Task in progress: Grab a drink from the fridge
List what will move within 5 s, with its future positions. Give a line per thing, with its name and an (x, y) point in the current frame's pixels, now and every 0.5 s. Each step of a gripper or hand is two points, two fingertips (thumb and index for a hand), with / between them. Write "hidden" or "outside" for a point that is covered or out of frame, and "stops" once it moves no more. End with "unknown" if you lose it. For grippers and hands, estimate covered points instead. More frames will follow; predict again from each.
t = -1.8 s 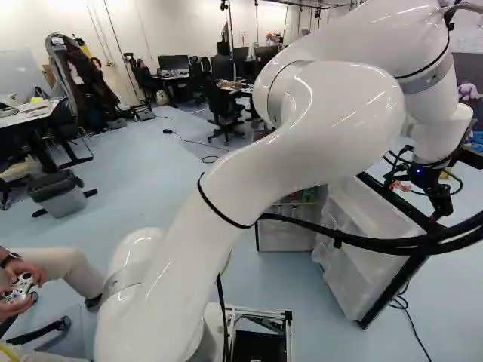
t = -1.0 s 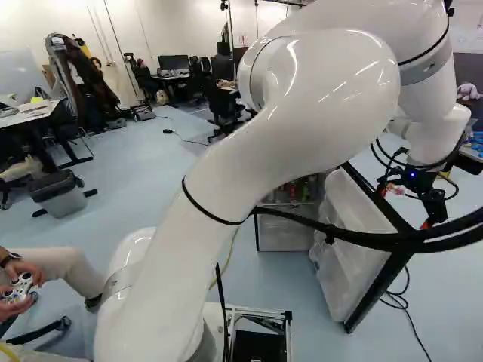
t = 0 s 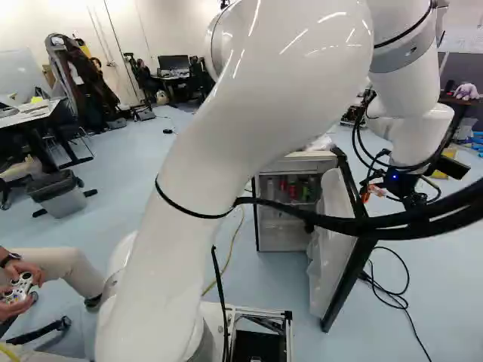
black mini fridge door: (340, 241) (328, 238) (319, 236) (313, 233) (307, 229) (303, 224) (300, 219) (298, 214) (296, 211) (296, 209) (296, 207)
robot gripper: (363, 203)/(399, 234) (351, 202)/(387, 233) (339, 202)/(375, 232) (326, 203)/(361, 230) (313, 203)/(347, 229) (298, 201)/(330, 224) (283, 196)/(315, 216) (271, 190)/(302, 206) (262, 184)/(293, 197) (258, 179)/(288, 189) (257, 175)/(286, 184)

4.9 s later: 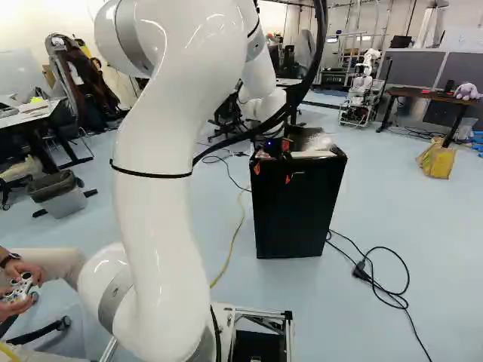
robot gripper: (257, 175)/(287, 183) (255, 176)/(285, 185) (254, 177)/(284, 186) (252, 177)/(283, 186) (255, 171)/(286, 179) (258, 163)/(288, 169) (262, 151)/(290, 156) (265, 143)/(291, 145) stops

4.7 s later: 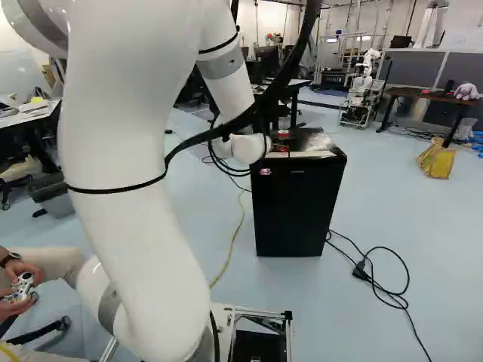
red soda can: (283, 141) (283, 141) (283, 141) (283, 141) (283, 141) (283, 141) (283, 139) (284, 133) (284, 129) (278, 131) (268, 135)
robot gripper: (267, 141)/(291, 143) (269, 141)/(293, 143) (271, 141)/(295, 143) (272, 141)/(297, 142) (274, 140)/(294, 142) (277, 140)/(291, 142) (277, 138)/(290, 140) (278, 133)/(291, 134) (277, 129)/(290, 130) (271, 130)/(285, 132) (261, 135)/(274, 136)
hand on the left: (13, 291)/(32, 298) (13, 291)/(32, 298) (12, 291)/(32, 298) (12, 293)/(32, 298) (12, 296)/(32, 298) (12, 296)/(31, 298) (12, 296)/(31, 299) (13, 296)/(31, 298) (17, 295)/(30, 297) (19, 294)/(24, 299) (7, 298)/(11, 302)

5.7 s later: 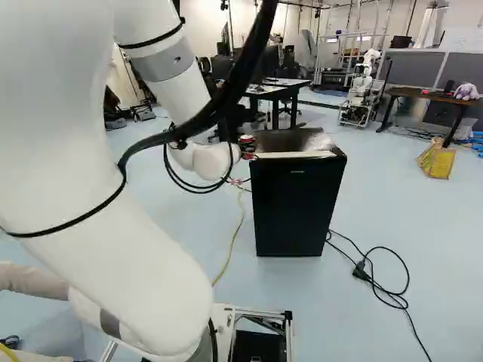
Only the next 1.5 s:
red soda can: (247, 148) (233, 161) hidden hidden
robot gripper: (239, 146)/(254, 148) (225, 158)/(241, 160) (217, 167)/(235, 169) (209, 175)/(228, 177)

